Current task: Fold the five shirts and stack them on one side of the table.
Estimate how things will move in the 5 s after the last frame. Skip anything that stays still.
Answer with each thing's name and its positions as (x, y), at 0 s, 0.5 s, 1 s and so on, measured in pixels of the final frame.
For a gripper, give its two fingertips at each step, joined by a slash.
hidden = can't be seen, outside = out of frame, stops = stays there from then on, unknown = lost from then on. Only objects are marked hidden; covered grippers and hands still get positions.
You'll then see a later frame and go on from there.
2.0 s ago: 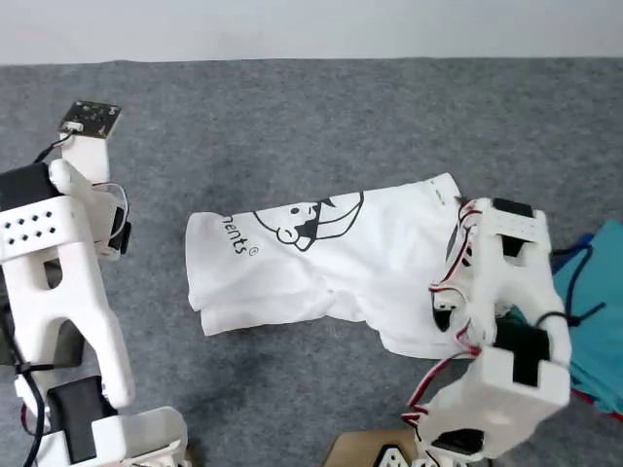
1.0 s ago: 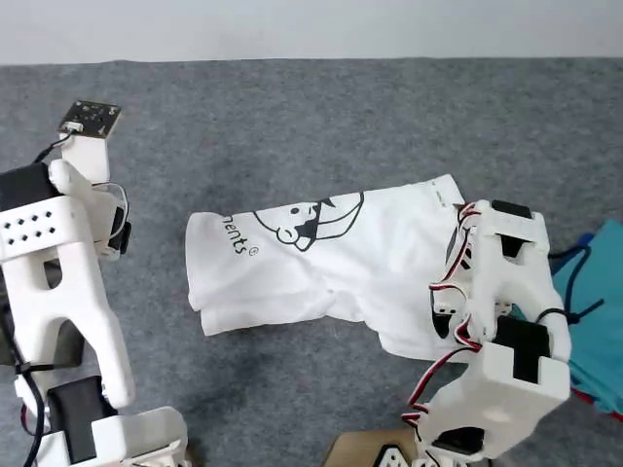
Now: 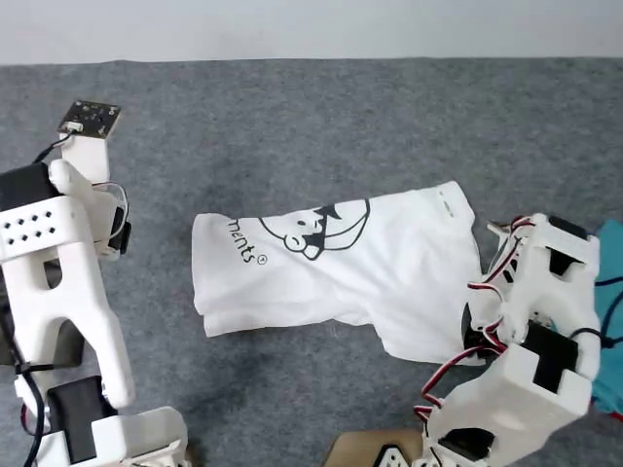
white printed T-shirt: (351, 271) (354, 273) (353, 272) (353, 272) (353, 272) (354, 269) (356, 265) (358, 261) stops
left gripper: (101, 257)/(113, 257) (101, 257)/(113, 257) (105, 257)/(119, 257) (164, 238)/(178, 241) (196, 232)/(208, 236) (183, 226)/(195, 229) (147, 207)/(160, 207) (111, 188)/(125, 186) outside outside outside
right gripper: (474, 314)/(483, 318) (480, 321)/(489, 325) (490, 306)/(499, 310) (456, 248)/(468, 250) (417, 221)/(429, 218) (400, 211)/(412, 207) (389, 202)/(401, 197) (379, 193)/(390, 187) (301, 231)/(310, 224) (247, 280)/(253, 273) (222, 311)/(226, 304)

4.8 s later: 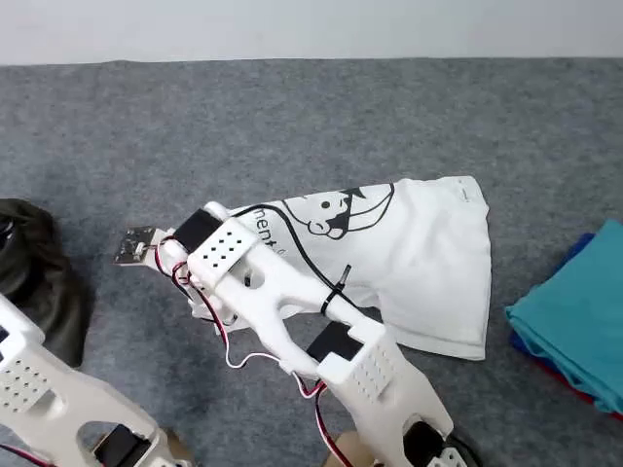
right gripper: (223, 311)/(227, 304) (220, 311)/(224, 304) (226, 306)/(231, 297) (222, 309)/(227, 300) (221, 310)/(225, 302) (221, 310)/(226, 302) (221, 308)/(225, 301) (220, 304)/(224, 296) (221, 293)/(225, 286) (223, 288)/(228, 280) (220, 284)/(225, 276)

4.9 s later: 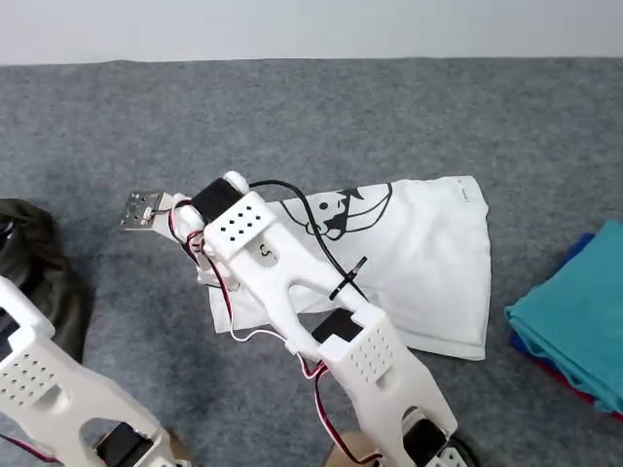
left gripper: outside outside outside outside outside outside outside outside (13, 233)/(23, 227) (26, 227)/(37, 222) (43, 221)/(54, 217)
right gripper: (220, 282)/(225, 274) (219, 291)/(223, 283) (214, 285)/(219, 277) (220, 284)/(225, 276) (221, 293)/(225, 285) (212, 304)/(216, 296) (203, 314)/(207, 306) (236, 257)/(243, 249) (339, 259)/(348, 255) (361, 272)/(371, 268) (360, 283)/(370, 279)

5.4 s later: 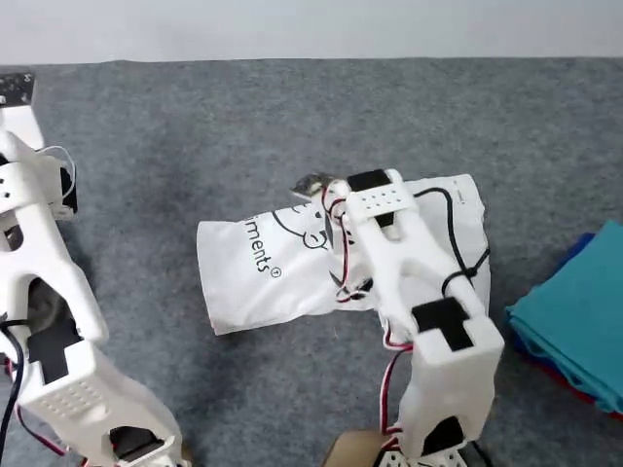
left gripper: (56, 216)/(68, 212) (56, 216)/(68, 212) (56, 216)/(68, 212) (78, 219)/(90, 216) (133, 228)/(145, 226) (188, 236)/(199, 236) (205, 235)/(216, 236) (201, 228)/(212, 230) (190, 204)/(202, 205) (184, 173)/(197, 174) (211, 164)/(226, 167)
right gripper: (359, 292)/(369, 288) (358, 283)/(367, 279) (359, 285)/(369, 281) (367, 277)/(377, 273) (382, 250)/(392, 246) (396, 222)/(408, 219) (411, 202)/(423, 200) (410, 194)/(422, 192) (408, 191)/(420, 188) (402, 181)/(414, 177) (416, 170)/(429, 166)

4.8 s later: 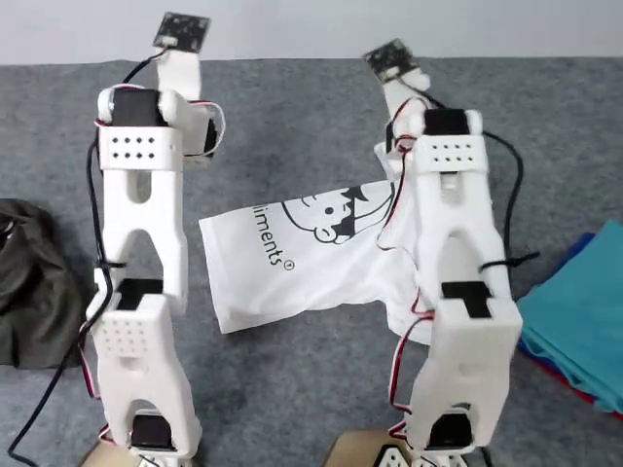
white printed T-shirt: (359, 256) (359, 256) (359, 256) (359, 256) (359, 256) (359, 256) (359, 255) (357, 253) (347, 244) (340, 241) (339, 241)
left gripper: (189, 161)/(203, 162) (259, 182)/(273, 187) (360, 241)/(369, 249) (431, 316)/(437, 326) (425, 316)/(431, 339) (418, 315)/(423, 337) (416, 313)/(420, 326) (412, 303)/(415, 308) (397, 248)/(401, 252) (379, 223)/(384, 227) (360, 208)/(368, 213)
right gripper: (390, 171)/(402, 166) (469, 185)/(480, 184) (548, 230)/(558, 234) (538, 274)/(551, 277) (528, 288)/(541, 291) (528, 288)/(541, 291) (528, 288)/(541, 291) (528, 288)/(541, 291) (527, 287)/(541, 290) (526, 284)/(539, 287) (522, 283)/(535, 286)

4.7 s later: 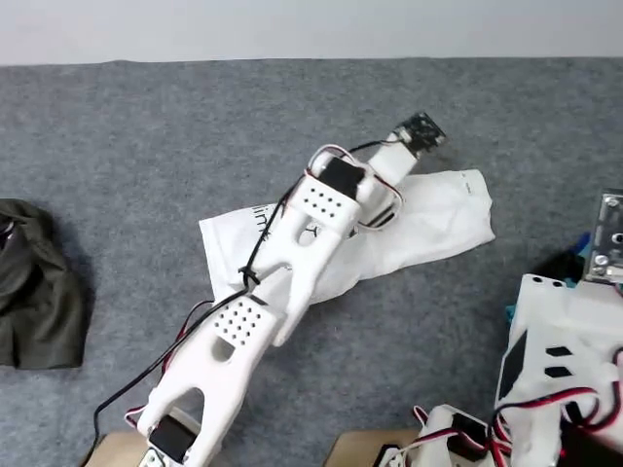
left gripper: (369, 212)/(374, 216) (352, 204)/(363, 211) (319, 188)/(334, 196) (221, 149)/(238, 152) (149, 152)/(166, 152) (139, 162)/(155, 162) (130, 173)/(145, 172) (84, 223)/(98, 218) (56, 253)/(69, 246) (56, 253)/(69, 246) (36, 261)/(48, 253)
right gripper: (526, 284)/(539, 287) (518, 282)/(532, 284) (506, 272)/(519, 274) (473, 237)/(486, 238) (446, 221)/(458, 222) (464, 231)/(476, 232) (432, 220)/(444, 219) (372, 238)/(384, 235) (333, 253)/(344, 249) (337, 272)/(348, 269) (328, 294)/(339, 289)

